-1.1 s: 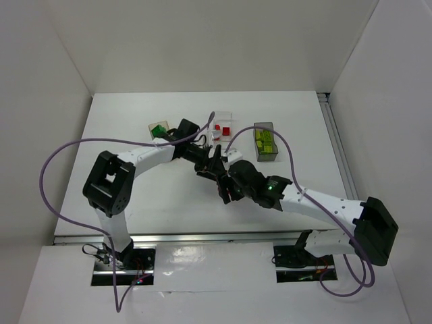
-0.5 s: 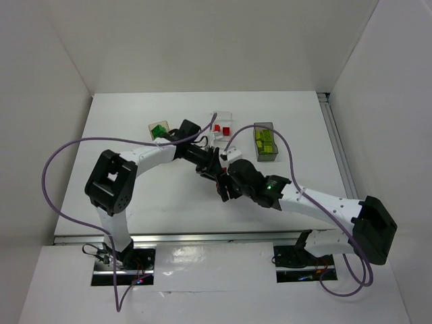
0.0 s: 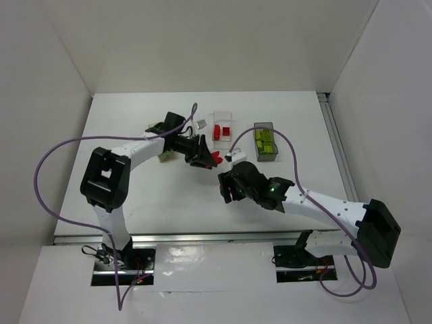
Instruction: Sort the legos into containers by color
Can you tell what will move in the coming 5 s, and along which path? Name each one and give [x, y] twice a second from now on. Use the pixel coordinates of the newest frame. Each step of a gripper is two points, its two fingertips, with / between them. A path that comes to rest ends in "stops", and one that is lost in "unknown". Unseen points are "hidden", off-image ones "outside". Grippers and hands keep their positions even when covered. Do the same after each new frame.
red lego piece: [223, 188] [227, 161] [225, 136] [223, 123] stops
red lego piece: [218, 159] [189, 145] [185, 149] [195, 161] [206, 175] [213, 183] [219, 178] [223, 162] stops
red lego piece: [213, 160] [185, 148] [181, 152] [190, 164] [202, 177] [209, 185] [215, 180] [218, 163] stops
robot's left gripper: [212, 168]/[216, 166] [183, 154]/[188, 152] [179, 165]/[185, 163] [186, 166]/[192, 164] [203, 189]/[208, 188] [205, 187]/[218, 183] [209, 184]/[214, 183] [213, 169]/[216, 167] stops
robot's right gripper: [222, 192]/[237, 185] [222, 163]/[238, 160] [216, 126]/[232, 124] [225, 130]/[239, 129] [228, 159]/[243, 159] [229, 164]/[245, 164] [231, 171]/[247, 171] [228, 162]/[242, 163] [222, 161]/[233, 162] [221, 162]/[225, 162] [220, 160]/[224, 161]

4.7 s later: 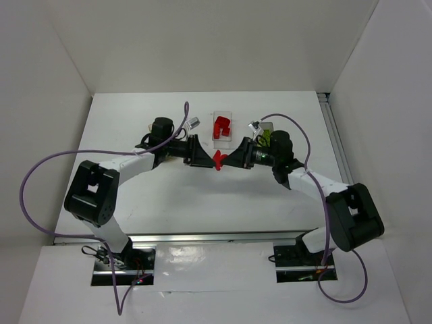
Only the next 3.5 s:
red lego piece: [222, 159] [221, 160] [234, 161] [229, 129] [225, 128] stops
red lego piece: [217, 160] [217, 161] [207, 146] [192, 126] [202, 128] [218, 132] [220, 136] [220, 136]
robot's left gripper: [213, 166]/[215, 165] [213, 167]/[214, 166] [205, 157]/[207, 156] [187, 136]/[191, 135] [193, 132]/[198, 130] [216, 131]/[222, 129] [208, 131]/[225, 127] [181, 125]/[200, 126]
robot's right gripper: [222, 161]/[224, 161] [220, 160]/[223, 161] [234, 157]/[238, 157] [228, 122]/[235, 123] [217, 128]/[234, 129] [247, 113]/[268, 117] [266, 130]/[289, 137] [276, 139]/[298, 149]

